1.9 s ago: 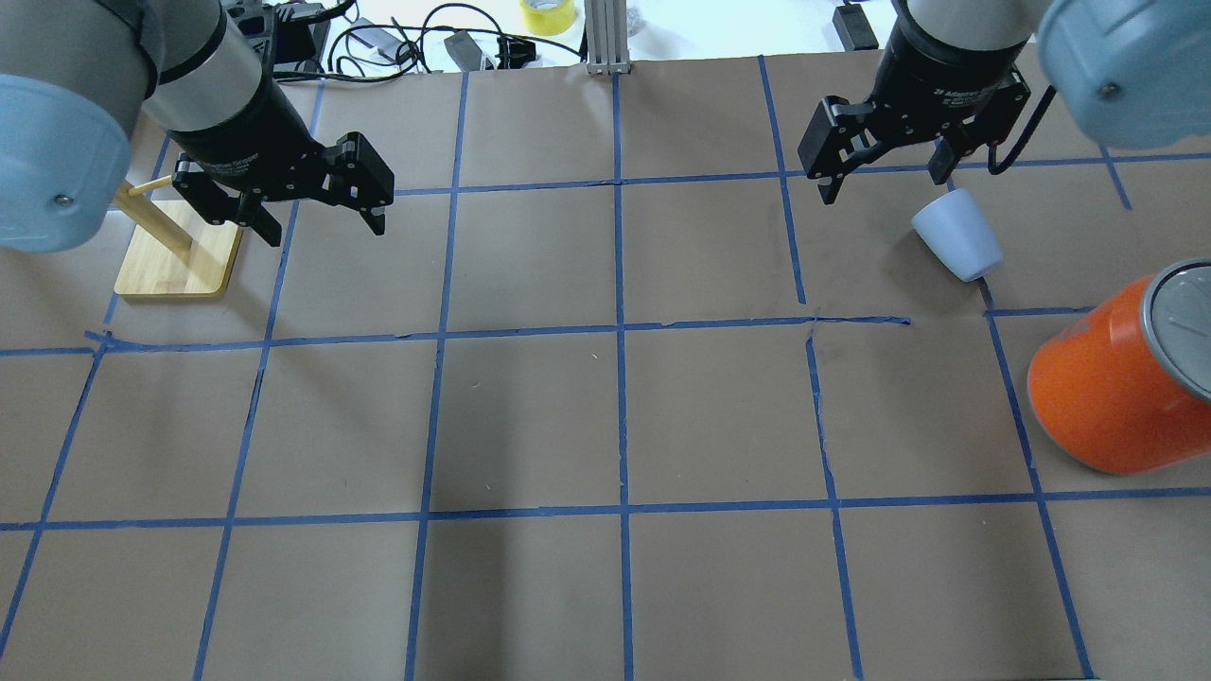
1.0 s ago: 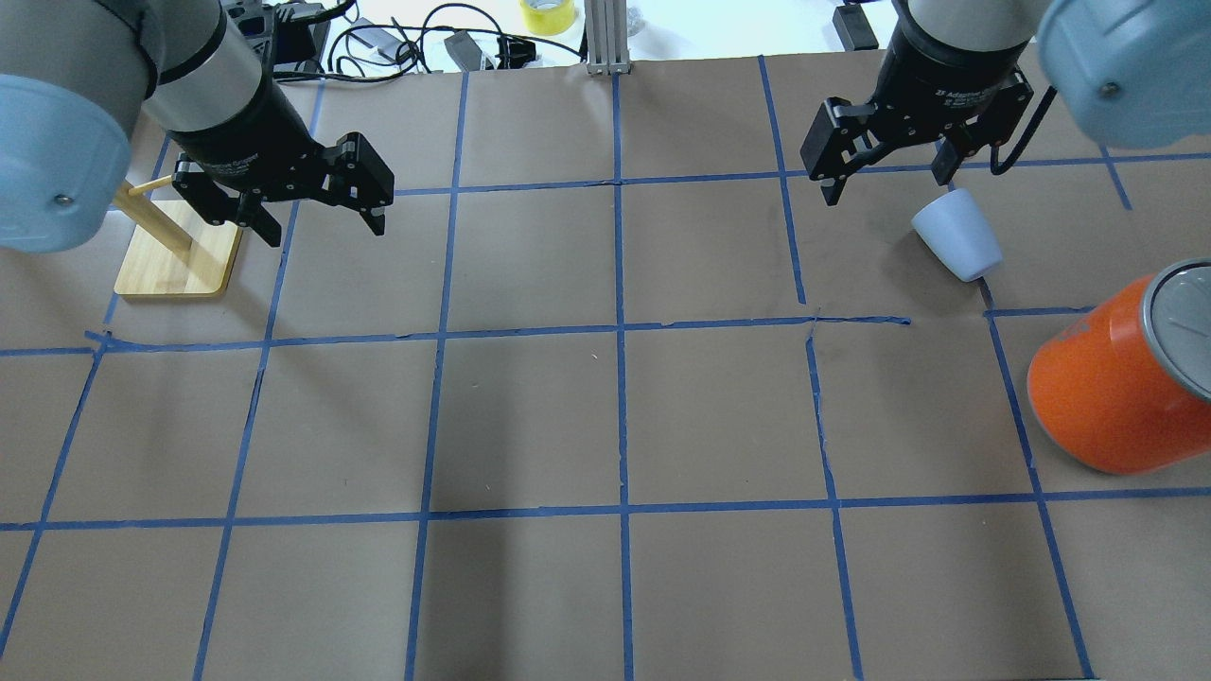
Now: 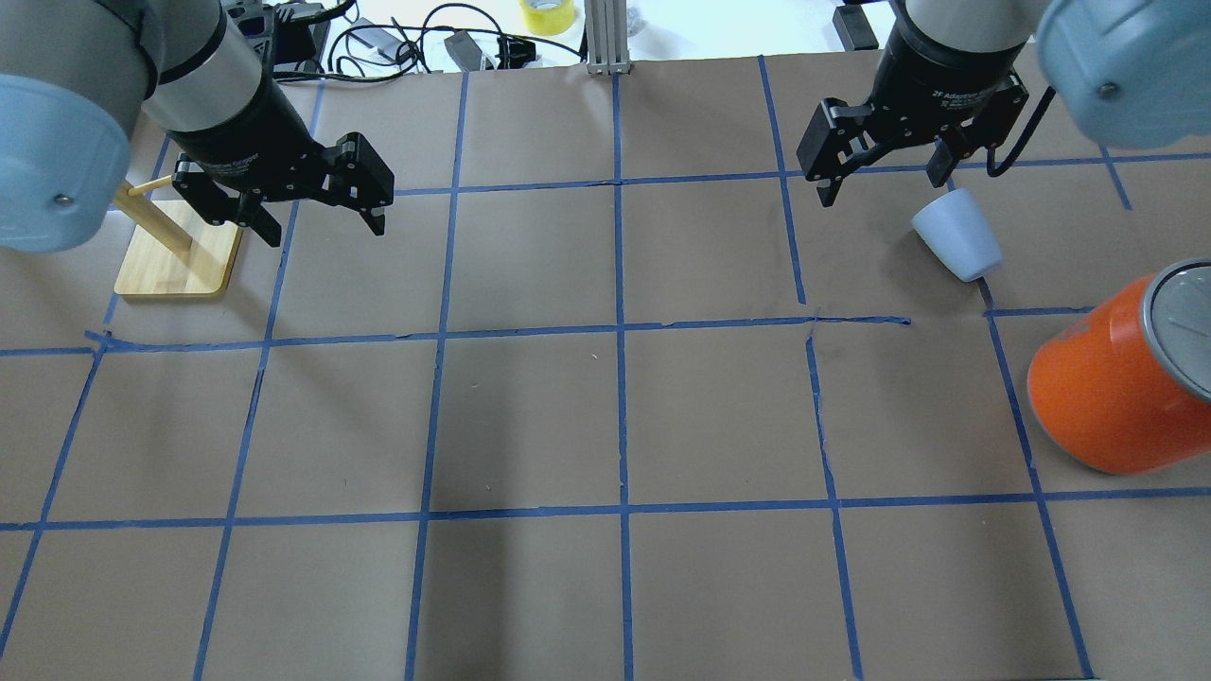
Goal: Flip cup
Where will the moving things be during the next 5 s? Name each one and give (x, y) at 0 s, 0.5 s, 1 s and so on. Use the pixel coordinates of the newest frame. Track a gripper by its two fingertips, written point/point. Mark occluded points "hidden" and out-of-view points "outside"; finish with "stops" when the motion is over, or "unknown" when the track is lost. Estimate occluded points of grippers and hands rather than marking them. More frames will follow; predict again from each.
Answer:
light blue cup: (957, 235) (957, 235) (957, 235) (957, 235) (957, 235) (957, 235) (957, 232) (955, 222) (902, 204) (797, 212) (720, 235)
robot's right gripper: (828, 197)/(928, 180) (831, 198)/(926, 180) (887, 181)/(969, 165) (918, 205)/(984, 186) (929, 236)/(989, 214) (944, 243)/(1001, 219) (934, 248)/(989, 227) (945, 239)/(966, 231) (900, 215)/(917, 206) (785, 219)/(797, 209) (711, 257)/(718, 245)

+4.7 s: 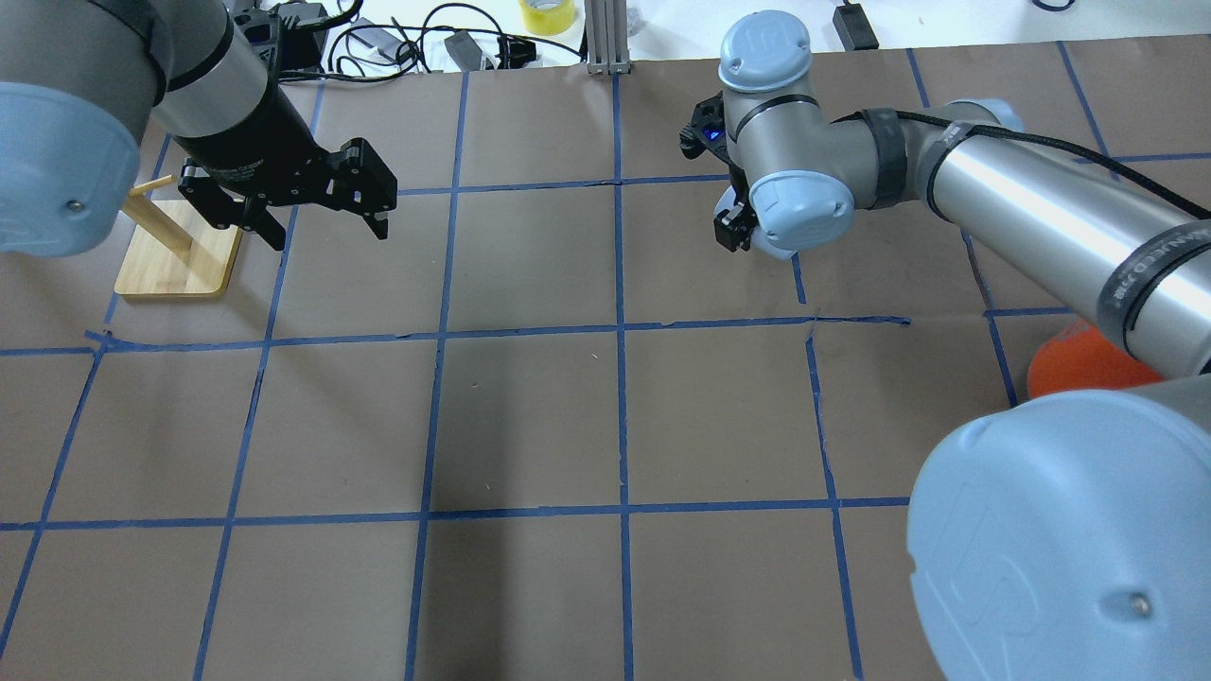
light blue cup: (761, 218) (700, 243) (640, 269) (580, 295) (571, 307) stops
robot's left gripper: (287, 243)/(381, 231) (287, 242)/(381, 231) (287, 243)/(381, 231) (286, 242)/(380, 231) (287, 243)/(380, 231) (287, 243)/(381, 231) (287, 244)/(381, 232) (289, 245)/(382, 234) (311, 246)/(397, 234) (362, 246)/(435, 228) (410, 231)/(469, 205)
robot's right gripper: (759, 232)/(769, 221) (688, 268)/(693, 255) (649, 282)/(649, 269) (583, 305)/(583, 293) (572, 319)/(571, 307) (574, 338)/(571, 298) (573, 322)/(570, 262) (631, 245)/(648, 178) (744, 202)/(786, 138) (819, 169)/(887, 115) (854, 145)/(945, 115)

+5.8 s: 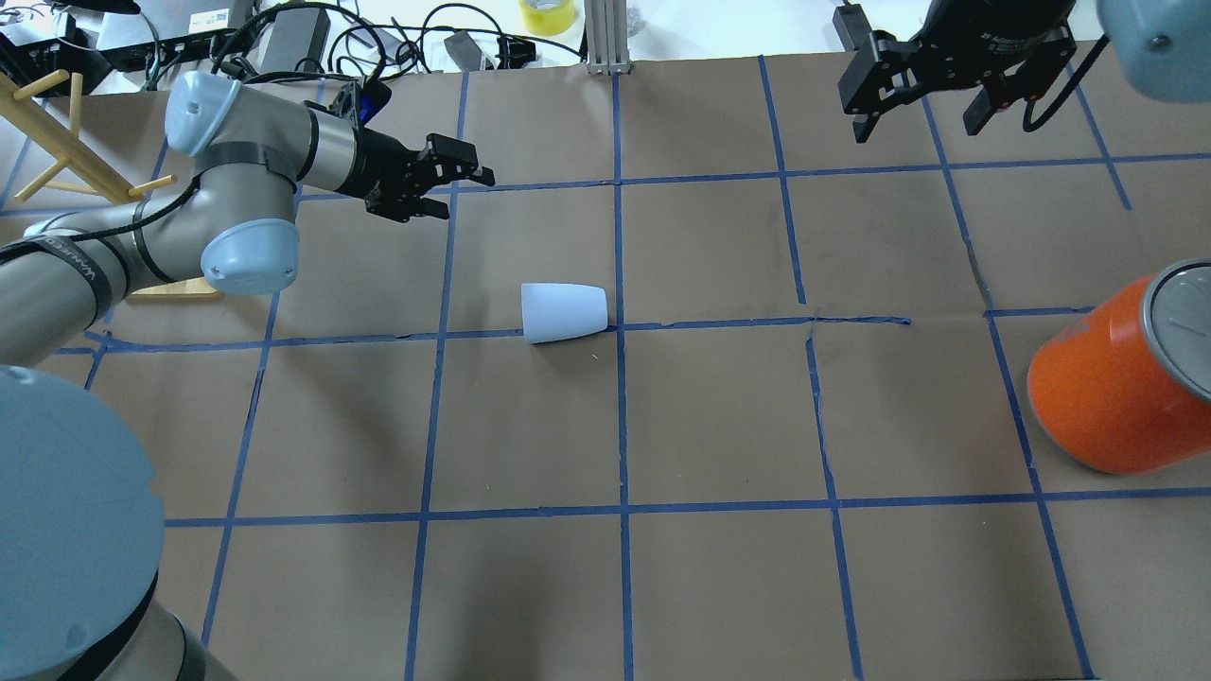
light blue cup: (564, 312) (564, 312) (564, 312) (564, 312) (562, 309) (540, 294) (466, 258) (394, 227) (345, 209) (343, 218) (352, 230)
robot's left gripper: (457, 215)/(497, 183) (488, 273)/(522, 237) (511, 305)/(542, 267) (534, 312)/(559, 287) (544, 298)/(554, 288) (532, 281)/(538, 277) (495, 233)/(498, 232) (400, 208)/(404, 207) (352, 186)/(356, 185) (369, 202)/(373, 201) (374, 216)/(377, 216)
robot's right gripper: (862, 135)/(963, 128) (859, 138)/(959, 132) (856, 144)/(956, 138) (855, 148)/(954, 143) stops

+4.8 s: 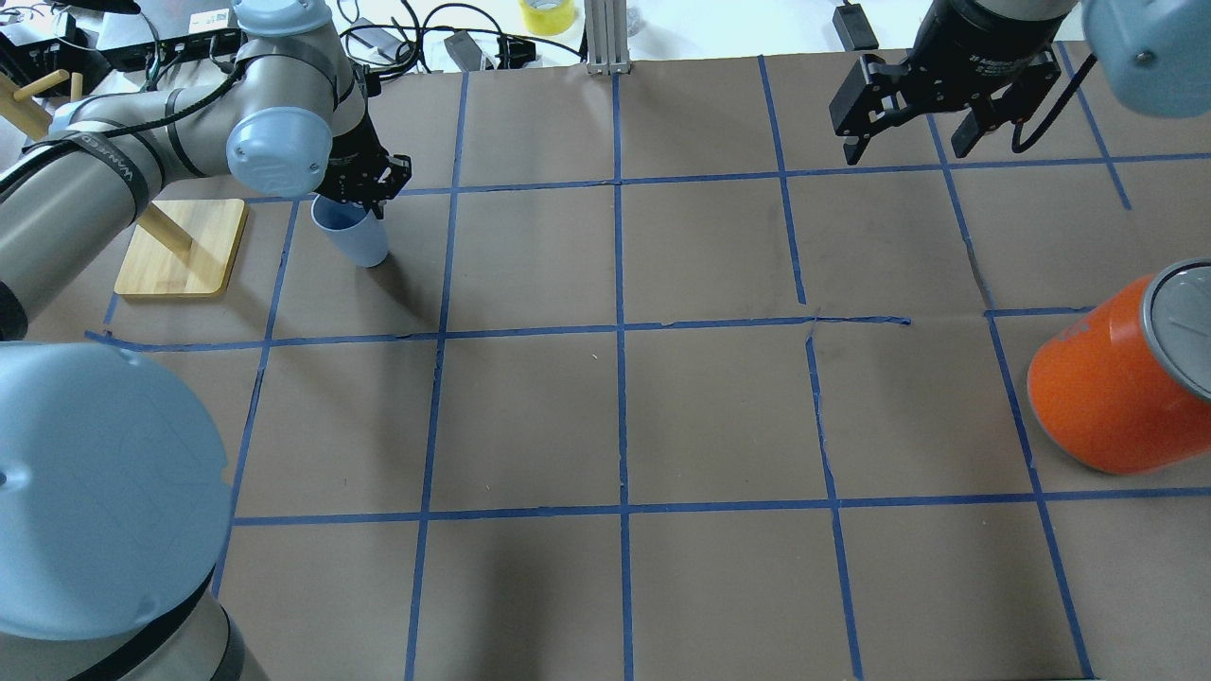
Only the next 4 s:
robot's left gripper: (372, 212)/(376, 212) (370, 218)/(387, 216) (324, 188)/(393, 180) (289, 193)/(376, 183) (307, 252)/(405, 236) (325, 241)/(421, 220) (298, 209)/(396, 196) (304, 210)/(401, 199) (309, 214)/(406, 203)

